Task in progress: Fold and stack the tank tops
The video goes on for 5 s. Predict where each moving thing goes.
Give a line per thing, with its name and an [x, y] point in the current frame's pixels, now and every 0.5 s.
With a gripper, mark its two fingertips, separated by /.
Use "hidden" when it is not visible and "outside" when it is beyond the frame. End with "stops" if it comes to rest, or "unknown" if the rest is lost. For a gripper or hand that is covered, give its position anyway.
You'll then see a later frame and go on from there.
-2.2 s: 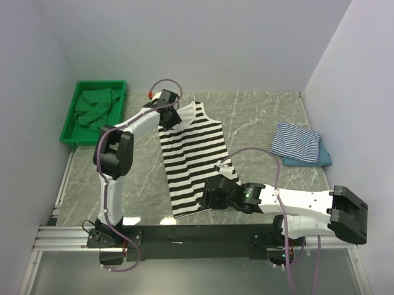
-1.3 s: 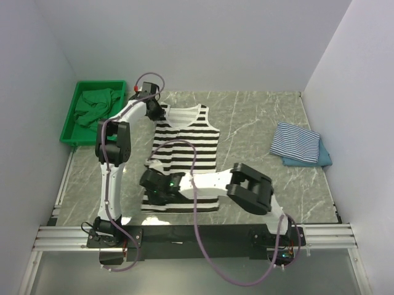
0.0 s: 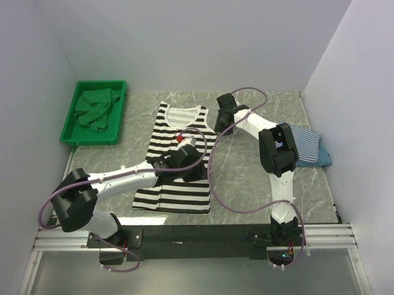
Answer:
black-and-white striped tank top: [179, 161] [179, 161] [179, 161] [188, 160] [192, 160] [189, 160] stops
robot's left gripper: [200, 177]/[208, 176] [203, 204]/[212, 204] [208, 210]/[212, 211] [221, 211]/[221, 211] [194, 203]/[194, 203] [177, 208]/[177, 208] [174, 208]/[179, 206] [179, 201]/[184, 200] [183, 201]/[184, 200] [183, 198]/[183, 198] [178, 206]/[178, 206]
robot's right gripper: [217, 133]/[221, 134] [217, 135]/[220, 136] [216, 134]/[216, 134] [235, 140]/[235, 140] [227, 138]/[227, 138] [205, 122]/[205, 122] [199, 131]/[199, 131] [200, 132]/[200, 132] [201, 133]/[201, 133] [201, 130]/[201, 130] [198, 128]/[198, 128]

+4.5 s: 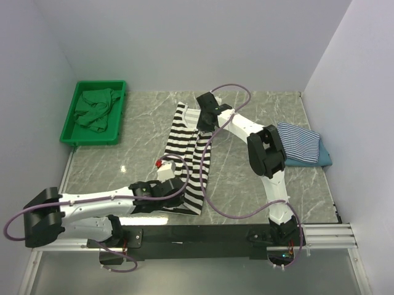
black-and-white striped tank top: [187, 160] [186, 161] [186, 162] [185, 162] [186, 160] [188, 157] [191, 154] [193, 149] [196, 147] [202, 150] [204, 151]
robot's left gripper: [183, 198]/[183, 198] [178, 206]/[178, 206] [172, 210]/[172, 210] [163, 210]/[171, 207] [155, 189]/[162, 186] [152, 179]/[158, 176] [158, 171]/[163, 168] [149, 165]/[155, 162] [154, 173]/[155, 172] [178, 200]/[179, 200] [171, 200]/[178, 197]
robot's right gripper: [201, 130]/[201, 130] [198, 128]/[198, 128] [192, 128]/[192, 128] [188, 127]/[197, 129] [186, 129]/[195, 130] [186, 133]/[194, 133] [201, 125]/[212, 123] [206, 114]/[220, 112] [204, 141]/[218, 143] [218, 179]/[232, 182] [223, 195]/[233, 199]

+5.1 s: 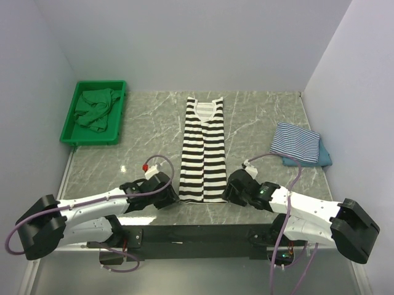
black-and-white striped tank top: [204, 151] [203, 156] [202, 160] [200, 157] [198, 152] [196, 147] stops
robot's left gripper: [171, 202]/[179, 199] [178, 199]/[183, 197] [181, 204]/[181, 204] [181, 210]/[181, 210] [177, 173]/[177, 173] [178, 147]/[178, 147] [176, 140]/[183, 136] [183, 152]/[184, 151] [184, 171]/[185, 171] [174, 169]/[183, 164] [170, 179]/[177, 174]
robot's right gripper: [222, 196]/[231, 199] [221, 198]/[227, 200] [224, 205]/[224, 205] [224, 209]/[224, 209] [219, 176]/[219, 176] [214, 147]/[214, 147] [211, 137]/[220, 140] [211, 148]/[217, 150] [216, 173]/[218, 173] [215, 169]/[222, 171] [215, 173]/[222, 176]

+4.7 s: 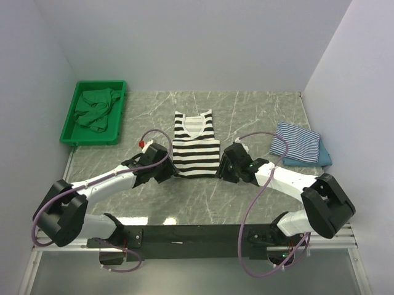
black-and-white striped tank top: [196, 146] [196, 146] [196, 146] [196, 146] [196, 146] [196, 146] [195, 146] [195, 148] [193, 171] [192, 172] [189, 159]
robot's left gripper: [170, 176]/[178, 171] [171, 179]/[177, 175] [170, 181]/[177, 175] [171, 178]/[178, 173] [170, 179]/[178, 172] [172, 177]/[179, 171] [174, 177]/[177, 174] [176, 175]/[176, 175] [178, 207]/[178, 207] [175, 194]/[175, 194] [166, 144]/[166, 144]
robot's right gripper: [216, 175]/[223, 178] [214, 174]/[220, 176] [213, 173]/[219, 176] [213, 173]/[219, 176] [214, 173]/[219, 176] [214, 173]/[219, 175] [214, 173]/[218, 175] [216, 175]/[216, 175] [218, 204]/[218, 204] [218, 181]/[218, 181] [207, 139]/[207, 139]

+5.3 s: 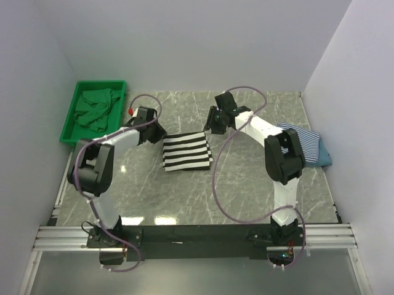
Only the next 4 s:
black-and-white striped tank top: [187, 151] [187, 151] [186, 153] [190, 153] [216, 146] [241, 140] [268, 137] [284, 138] [287, 141]
robot's left gripper: [162, 137]/[167, 134] [162, 139]/[169, 133] [163, 165]/[169, 161] [166, 164]/[172, 160] [160, 155]/[168, 150] [161, 170]/[169, 166] [163, 173]/[170, 170] stops
robot's right gripper: [204, 130]/[211, 132] [210, 146]/[221, 148] [201, 152]/[211, 154] [196, 159]/[198, 159] [220, 157]/[220, 157] [252, 144]/[252, 144] [279, 128]/[279, 128] [306, 137]/[306, 137] [296, 135]/[312, 142]

